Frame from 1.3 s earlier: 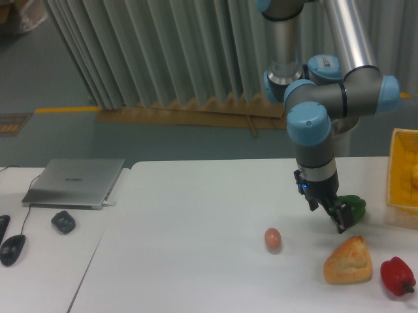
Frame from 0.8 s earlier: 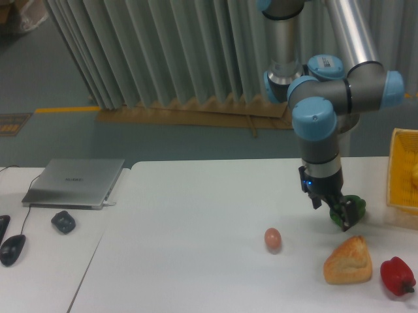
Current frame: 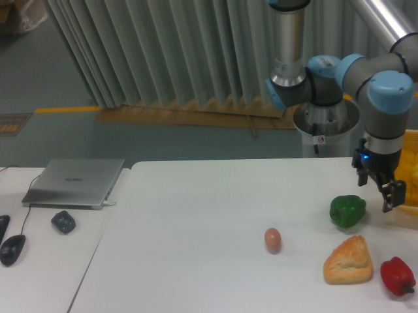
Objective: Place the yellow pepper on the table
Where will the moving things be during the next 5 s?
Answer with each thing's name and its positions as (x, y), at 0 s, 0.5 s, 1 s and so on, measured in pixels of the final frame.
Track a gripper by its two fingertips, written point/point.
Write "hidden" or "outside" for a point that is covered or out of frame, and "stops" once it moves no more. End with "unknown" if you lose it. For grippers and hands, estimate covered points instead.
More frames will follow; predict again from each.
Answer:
robot gripper: (361, 185)/(386, 211) (382, 175)/(401, 203) outside outside outside outside outside outside outside outside outside

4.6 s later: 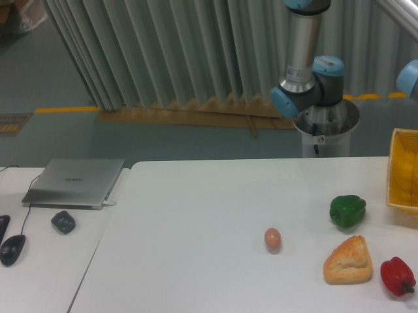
yellow bell pepper: hidden hidden (408, 171) (387, 179) (362, 195) (339, 212) (328, 221) (321, 228) (310, 232) (290, 227) (282, 226)
brown egg: (273, 239) (273, 239) (273, 239) (273, 239) (273, 239) (273, 239) (273, 239) (273, 239) (272, 239) (265, 240) (265, 239)
robot gripper: outside outside outside (382, 168)/(398, 188) (361, 181)/(378, 200) (334, 198)/(353, 216) (322, 203)/(343, 223) (314, 206)/(337, 227) (309, 206)/(335, 229) (316, 200)/(342, 222) (334, 187)/(360, 211)

